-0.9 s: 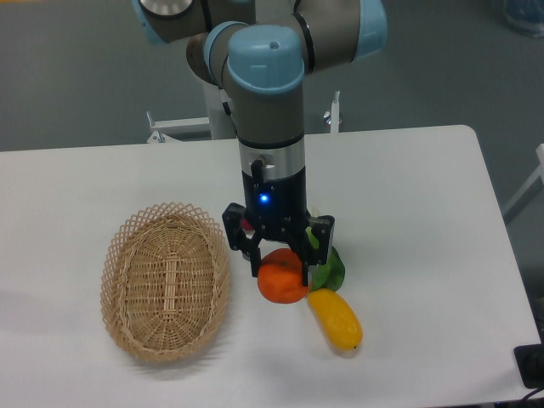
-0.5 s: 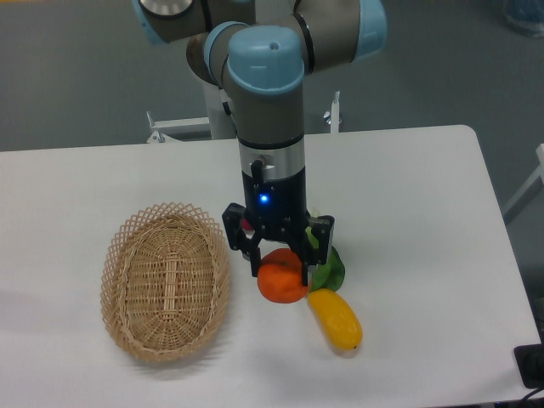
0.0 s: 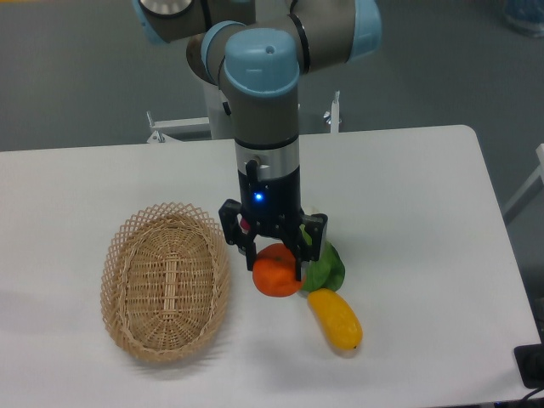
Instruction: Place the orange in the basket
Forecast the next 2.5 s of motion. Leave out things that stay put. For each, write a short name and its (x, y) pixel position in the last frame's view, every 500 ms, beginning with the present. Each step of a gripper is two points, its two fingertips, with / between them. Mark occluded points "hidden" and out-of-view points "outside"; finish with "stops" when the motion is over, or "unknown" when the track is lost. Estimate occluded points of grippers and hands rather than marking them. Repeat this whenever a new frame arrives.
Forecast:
orange: (278, 270) (241, 261) (199, 272) (168, 277) (163, 275) (170, 277)
black two-finger gripper: (252, 267)/(301, 275) (218, 255)/(259, 267) (181, 265)/(214, 278) (154, 269)/(182, 284) (150, 266)/(177, 282) (153, 256)/(190, 277)

